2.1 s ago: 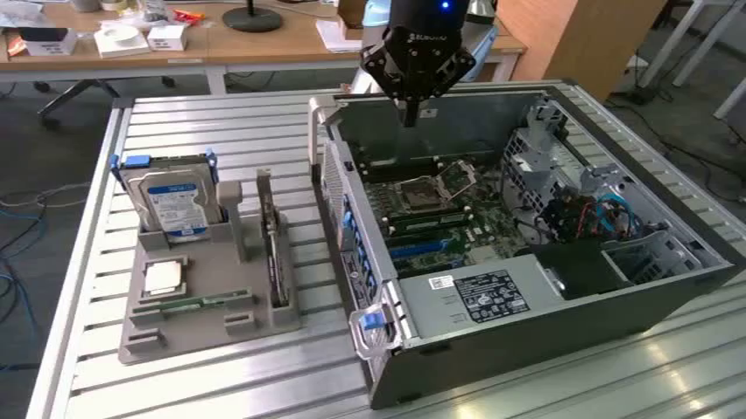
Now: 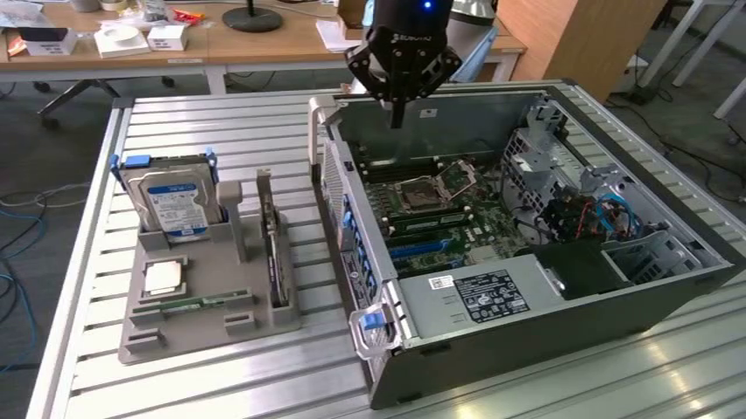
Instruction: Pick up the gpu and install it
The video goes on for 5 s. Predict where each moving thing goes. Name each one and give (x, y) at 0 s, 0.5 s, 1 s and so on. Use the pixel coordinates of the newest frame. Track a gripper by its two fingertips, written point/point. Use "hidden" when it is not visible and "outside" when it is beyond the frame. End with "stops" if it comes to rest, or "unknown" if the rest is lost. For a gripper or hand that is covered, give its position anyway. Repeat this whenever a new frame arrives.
gripper: (393, 126)/(392, 126) (382, 127)/(382, 127) (368, 129)/(368, 129) (359, 130)/(359, 130) (345, 132)/(345, 132) (338, 134)/(337, 134) (325, 136)/(325, 136) (312, 137)/(312, 137) (300, 139)/(300, 139) (289, 140)/(288, 140) (278, 141)/(278, 141)

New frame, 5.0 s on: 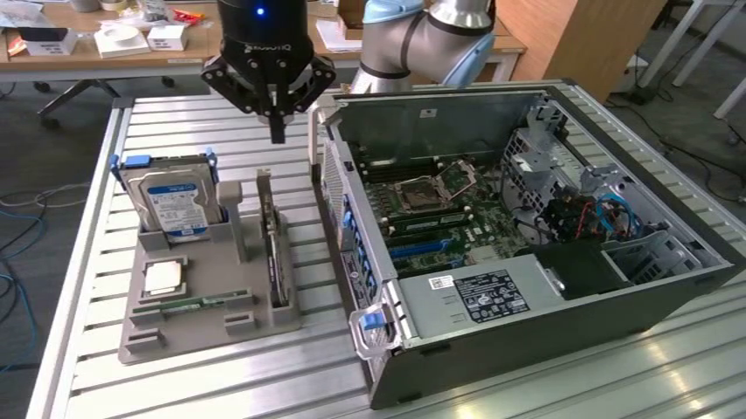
gripper: (278, 141)/(278, 141) (267, 142)/(267, 142) (263, 143)/(263, 143) (263, 143)/(263, 143) (263, 143)/(263, 143) (263, 146)/(263, 146) (264, 150)/(264, 150) (265, 154)/(265, 154) (266, 159)/(265, 159) (266, 165)/(266, 165) (264, 167)/(264, 167)

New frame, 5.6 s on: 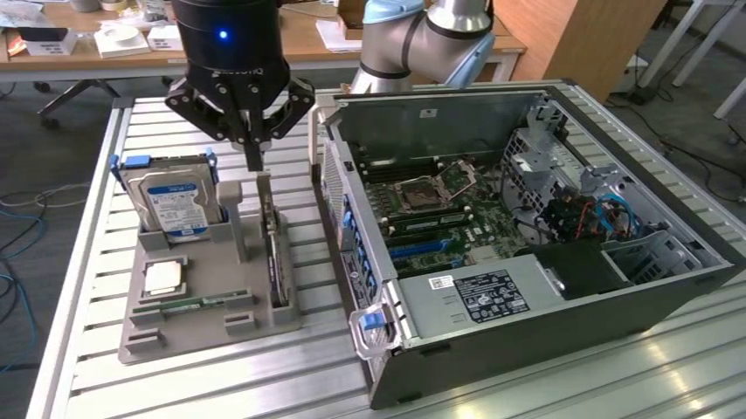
gripper: (255, 168)/(255, 168) (252, 169)/(252, 169) (252, 169)/(252, 169) (252, 169)/(252, 169) (253, 169)/(251, 169) (262, 168)/(242, 169) (267, 168)/(236, 169) (267, 168)/(236, 169) (273, 166)/(229, 168) stops

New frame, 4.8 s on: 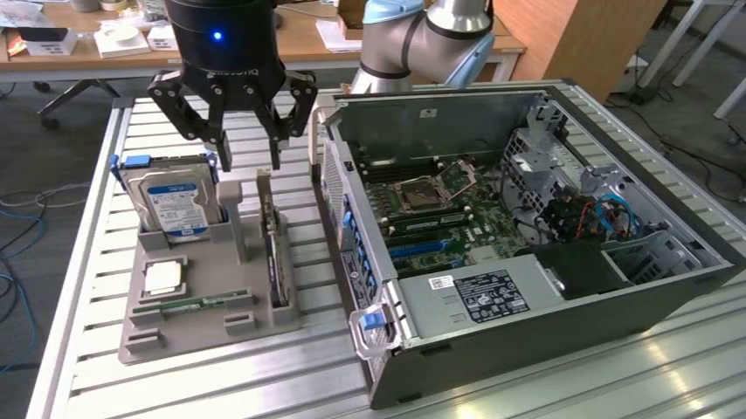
gripper: (273, 167)/(229, 168) (274, 169)/(230, 170) (274, 173)/(231, 174) (274, 176)/(231, 178) (275, 180)/(232, 181) (275, 183)/(233, 185) (275, 185)/(233, 186) (275, 185)/(233, 186) (275, 186)/(233, 188) (276, 191)/(234, 193) (276, 193)/(234, 194)

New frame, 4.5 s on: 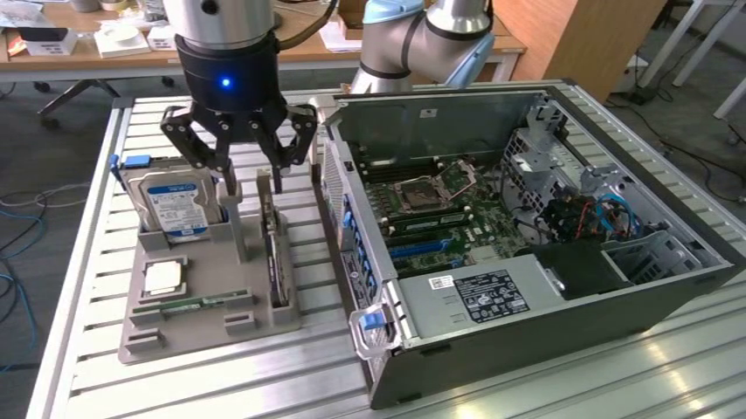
gripper: (276, 191)/(234, 193) (276, 193)/(234, 194) (276, 193)/(235, 195) (276, 196)/(235, 198) (277, 199)/(235, 201) (277, 202)/(236, 204) stops

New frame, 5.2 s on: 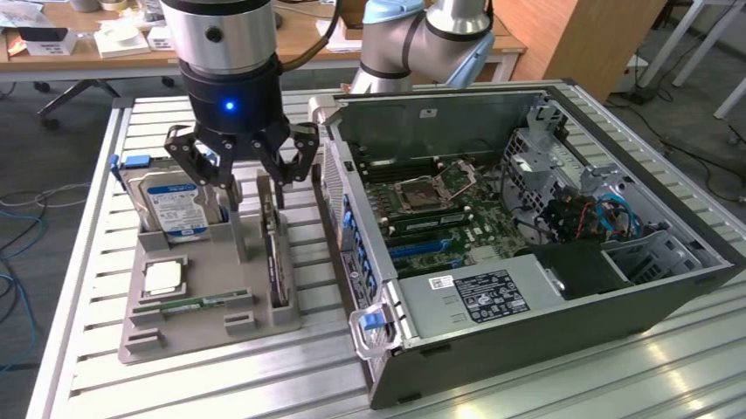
gripper: (278, 206)/(237, 208) (278, 206)/(237, 208) (278, 207)/(237, 208) (278, 206)/(237, 208) (278, 208)/(237, 209) (278, 208)/(237, 209) (278, 208)/(237, 209) (278, 209)/(237, 211) (279, 219)/(239, 221) stops

